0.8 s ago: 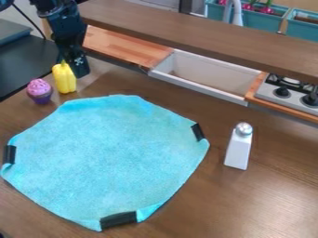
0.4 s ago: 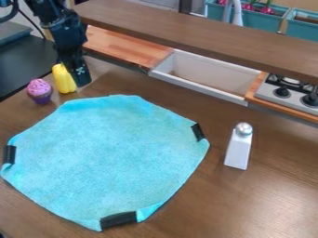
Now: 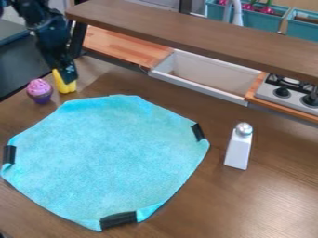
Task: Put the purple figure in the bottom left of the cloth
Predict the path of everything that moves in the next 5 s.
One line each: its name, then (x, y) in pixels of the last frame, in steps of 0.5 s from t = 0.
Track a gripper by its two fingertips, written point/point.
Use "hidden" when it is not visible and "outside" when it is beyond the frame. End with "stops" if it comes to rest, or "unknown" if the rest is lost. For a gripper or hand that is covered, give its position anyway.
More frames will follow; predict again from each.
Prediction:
purple toy cupcake: (40, 91) (40, 91) (40, 91) (40, 91) (38, 90) (36, 88) (37, 88) (41, 95) (35, 115) (30, 127) (27, 133)
black robot gripper: (71, 81)/(54, 70) (55, 83)/(36, 73) (38, 86)/(18, 76) (42, 87)/(21, 79) (43, 88)/(23, 80) (41, 90)/(24, 83) (42, 90)/(24, 83) (45, 96)/(28, 89) (34, 118)/(25, 108) (28, 131)/(23, 119) (26, 136)/(21, 124)

